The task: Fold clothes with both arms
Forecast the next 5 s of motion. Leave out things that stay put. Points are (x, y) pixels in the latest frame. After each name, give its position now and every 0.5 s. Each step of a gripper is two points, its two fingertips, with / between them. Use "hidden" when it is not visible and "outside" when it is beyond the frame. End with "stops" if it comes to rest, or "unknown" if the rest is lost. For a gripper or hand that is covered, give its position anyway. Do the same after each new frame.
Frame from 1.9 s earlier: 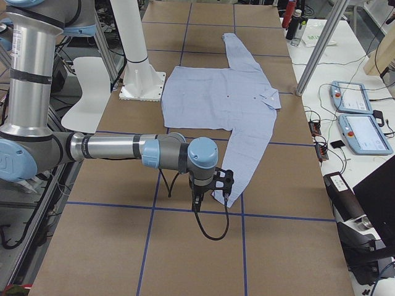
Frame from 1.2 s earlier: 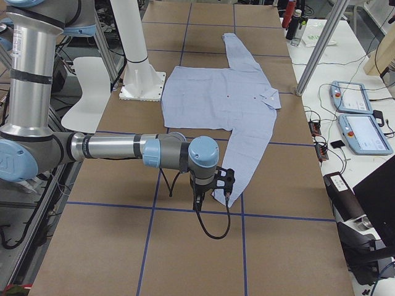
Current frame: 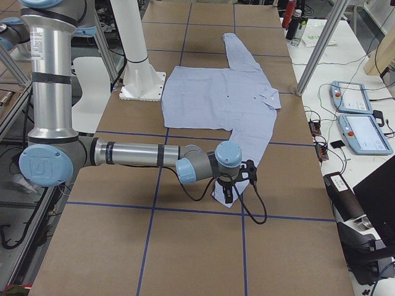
robot's right gripper: (224, 178)/(227, 198) (224, 181)/(227, 200) (222, 182)/(223, 200) (218, 188)/(218, 205) (217, 190)/(218, 204) (216, 191)/(217, 203) (215, 190)/(216, 201) (215, 192)/(216, 198) (215, 193)/(215, 195) (221, 174)/(222, 176) (241, 129)/(241, 130)

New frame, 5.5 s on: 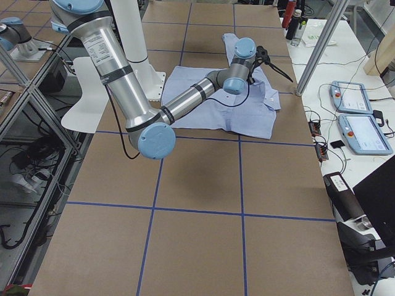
robot's left gripper: outside outside/(231, 0) outside/(231, 0) outside/(231, 0) outside/(231, 0) outside/(232, 1) (233, 7)/(233, 12) (227, 24)/(230, 28) (224, 33)/(227, 37) stops
robot's right gripper: (246, 80)/(247, 81) (244, 66)/(245, 67) (244, 73)/(244, 74) (241, 78)/(243, 81) (237, 69)/(242, 76) (236, 67)/(242, 76) (235, 71)/(239, 81) (232, 77)/(234, 88) (230, 80)/(232, 91) stops

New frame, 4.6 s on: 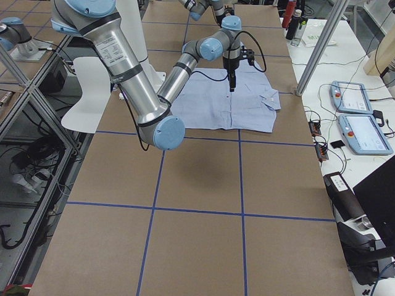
robot's left gripper: (225, 35)/(227, 38) (225, 36)/(226, 37) (226, 36)/(226, 36) (231, 27)/(231, 27) (241, 27)/(241, 27) (244, 37)/(244, 37) (245, 41)/(245, 41) (243, 43)/(243, 43) (242, 48)/(242, 48) (249, 61)/(249, 61) (246, 65)/(246, 65)
robot's right gripper: (230, 80)/(232, 91) (229, 81)/(232, 92) (229, 83)/(231, 94) (225, 92)/(226, 103) (222, 108)/(224, 120) (221, 116)/(224, 129) (221, 117)/(224, 130) stops

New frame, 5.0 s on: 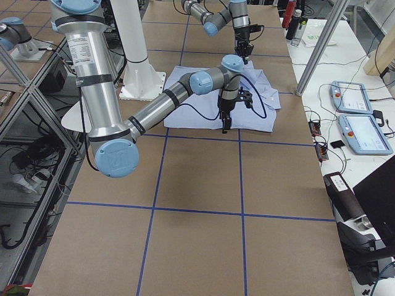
robot's left gripper: (246, 65)/(246, 65) (245, 65)/(245, 65) (243, 68)/(243, 68) (239, 74)/(240, 74) (233, 87)/(233, 87) (224, 95)/(224, 95) (218, 91)/(215, 92) (236, 81)/(235, 83) (261, 66)/(263, 70) (268, 61)/(272, 66) (265, 64)/(269, 70)
robot's right gripper: (221, 120)/(224, 133) (222, 121)/(225, 134) (222, 120)/(225, 133) (222, 121)/(225, 134) (222, 120)/(225, 134) (222, 120)/(225, 133) (223, 118)/(226, 132) (226, 114)/(230, 127) (226, 111)/(230, 125) stops

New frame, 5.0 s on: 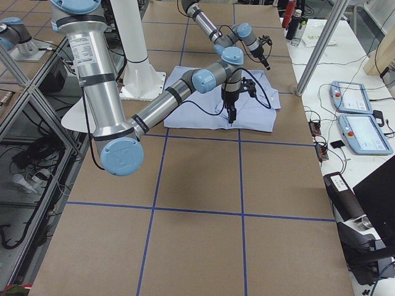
robot's left gripper: (265, 64)/(269, 70) (260, 70)/(263, 76) (262, 69)/(264, 73) (263, 71)/(263, 71) (265, 68)/(265, 68) (265, 66)/(265, 67) (267, 63)/(268, 65) (258, 53)/(260, 56) (245, 42)/(247, 45) (237, 41)/(238, 45) (236, 42)/(237, 46)
robot's right gripper: (227, 109)/(231, 122) (227, 109)/(231, 122) (227, 109)/(231, 123) (227, 109)/(231, 123) (228, 109)/(231, 123) (228, 109)/(231, 123) (227, 108)/(230, 122) (220, 105)/(222, 120) (207, 110)/(208, 126) (191, 114)/(193, 128) (178, 116)/(180, 129)

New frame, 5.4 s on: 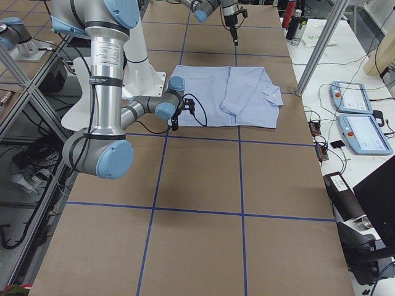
robot's left gripper: (235, 43)/(236, 46) (235, 43)/(236, 47) (235, 43)/(236, 47) (235, 43)/(236, 47) (235, 43)/(236, 47) (235, 43)/(236, 47) (232, 43)/(233, 47) (208, 48)/(209, 52) (186, 59)/(189, 64) (180, 63)/(182, 68) (179, 63)/(181, 68)
robot's right gripper: (172, 118)/(174, 130) (168, 117)/(169, 128) (168, 120)/(168, 129) (168, 122)/(168, 128) (168, 123)/(168, 127) (168, 123)/(168, 123) (169, 120)/(169, 120) (172, 114)/(172, 115) (175, 109)/(175, 109) (176, 106)/(176, 106) (176, 106)/(176, 106)

